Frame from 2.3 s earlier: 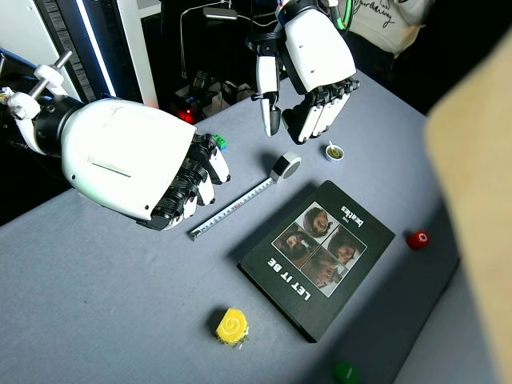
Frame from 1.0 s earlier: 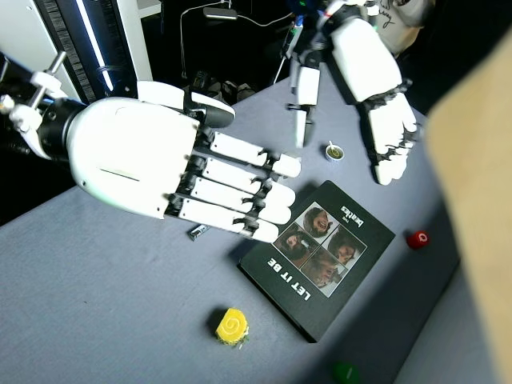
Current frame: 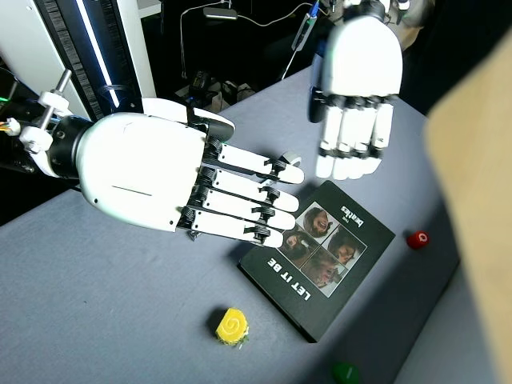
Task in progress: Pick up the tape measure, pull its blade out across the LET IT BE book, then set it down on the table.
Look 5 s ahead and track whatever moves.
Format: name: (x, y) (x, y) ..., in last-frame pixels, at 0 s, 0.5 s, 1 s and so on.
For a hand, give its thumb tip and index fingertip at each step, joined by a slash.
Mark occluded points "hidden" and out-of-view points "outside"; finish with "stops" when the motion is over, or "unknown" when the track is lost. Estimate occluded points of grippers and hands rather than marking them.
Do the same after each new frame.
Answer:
left robot hand: (234, 130)/(303, 177) (232, 131)/(302, 176) (232, 130)/(302, 176) (233, 129)/(303, 175) (232, 130)/(302, 176) (231, 131)/(301, 178) (231, 131)/(300, 178) (232, 127)/(301, 175) (232, 120)/(302, 168) (231, 118)/(301, 164) (230, 119)/(300, 164)
right robot hand: (314, 122)/(322, 176) (310, 120)/(343, 164) (315, 116)/(381, 148) (308, 103)/(380, 119) (291, 104)/(362, 118) (272, 117)/(333, 137) (255, 129)/(303, 156) (256, 141)/(298, 168) (265, 154)/(307, 175) (269, 161)/(310, 178) (272, 165)/(312, 181)

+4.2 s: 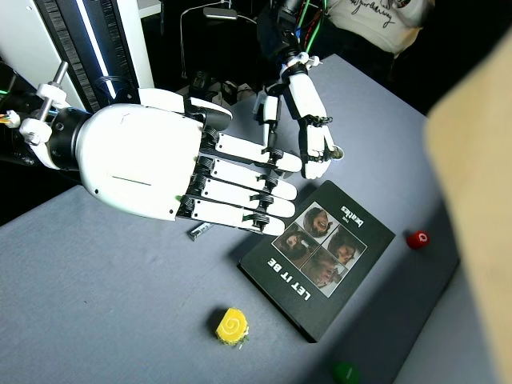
silver tape measure: (253, 191) (253, 191) (253, 191) (255, 190) (260, 188) (266, 185) (281, 188) (302, 195) (323, 202) (350, 208) (351, 209)
left robot hand: (231, 118)/(302, 165) (231, 118)/(301, 164) (230, 119)/(300, 164) (230, 122)/(299, 165) (230, 129)/(299, 171) (230, 136)/(299, 177) (249, 155)/(309, 187) (280, 181)/(325, 199) (312, 206)/(342, 212) (319, 231)/(344, 240) (332, 233)/(355, 241)
right robot hand: (268, 159)/(309, 177) (270, 163)/(311, 179) (273, 167)/(312, 182) (278, 166)/(313, 181) (288, 158)/(312, 176) (298, 150)/(312, 172) (313, 150)/(324, 173) (331, 155)/(345, 178) (350, 161)/(366, 183) (368, 163)/(390, 184) (368, 164)/(389, 185)

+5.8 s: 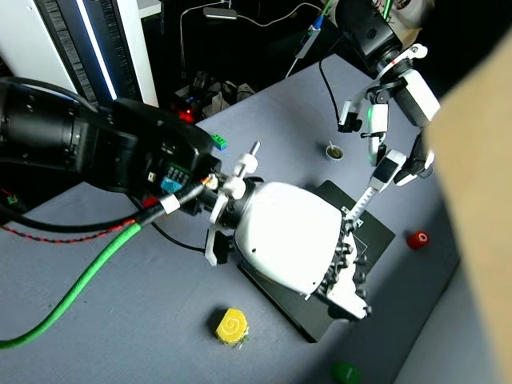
left robot hand: (326, 246)/(346, 256) (324, 248)/(342, 258) (325, 248)/(344, 257) (328, 248)/(348, 257) (333, 246)/(351, 255) (336, 244)/(354, 255) (338, 243)/(357, 255) (339, 241)/(359, 255) (340, 241)/(360, 255) (340, 241)/(360, 255) (342, 242)/(368, 257)

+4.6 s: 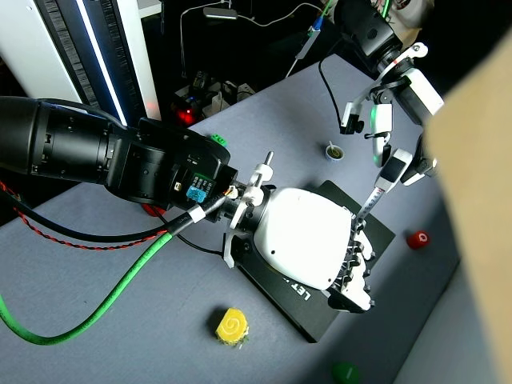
left robot hand: (340, 241)/(361, 255) (343, 242)/(370, 258) (343, 240)/(371, 255) (343, 243)/(371, 259) (343, 244)/(370, 260) (343, 245)/(369, 260) (343, 247)/(369, 261) (343, 248)/(360, 258) (338, 253)/(357, 261) (311, 268)/(327, 276) (294, 283)/(310, 292)

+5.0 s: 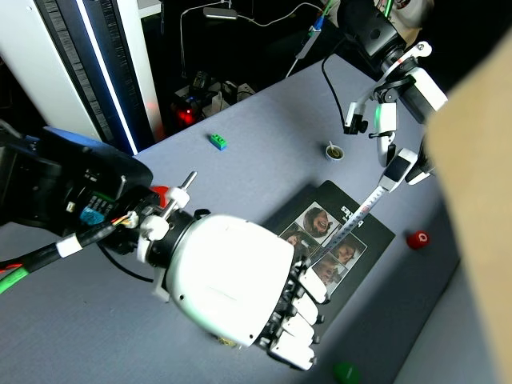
silver tape measure: (358, 214) (354, 219) (350, 224) (346, 225) (343, 220) (346, 220) (357, 222) (353, 225) (349, 225) (348, 224) (345, 225)
left robot hand: (294, 283)/(310, 292) (280, 300)/(297, 309) (269, 317)/(286, 328) (263, 319)/(283, 332) (261, 302)/(283, 317) (256, 265)/(284, 283) (253, 184)/(314, 229) (247, 161)/(315, 210) (246, 161)/(314, 206) (247, 161)/(315, 204) (250, 158)/(321, 201)
right robot hand: (384, 166)/(408, 183) (383, 166)/(408, 183) (384, 165)/(408, 183) (383, 164)/(406, 182) (380, 162)/(402, 181) (384, 161)/(404, 180) (393, 162)/(413, 179) (383, 165)/(402, 182) (378, 167)/(396, 184) stops

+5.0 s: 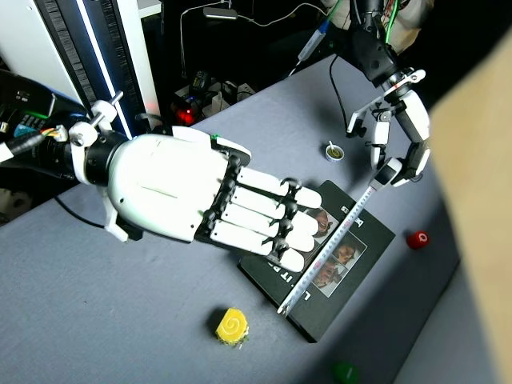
silver tape measure: (345, 225) (360, 222) (314, 187) (297, 184) (280, 181) (279, 187) (281, 196) (284, 203) (280, 208) stops
left robot hand: (250, 158)/(321, 201) (249, 157)/(318, 198) (250, 154)/(322, 194) (247, 155)/(319, 194) (245, 156)/(317, 194) (244, 155)/(315, 194) (243, 155)/(314, 193) (243, 154)/(313, 192) (243, 155)/(313, 192) (243, 155)/(314, 191) (244, 169)/(291, 200)
right robot hand: (375, 168)/(394, 185) (396, 155)/(418, 173) (361, 129)/(377, 147) (341, 128)/(356, 146) (321, 127)/(335, 145) (317, 134)/(331, 151) (317, 143)/(332, 160) (317, 150)/(335, 166) (315, 153)/(340, 172) (331, 151)/(366, 172) (355, 149)/(389, 171)

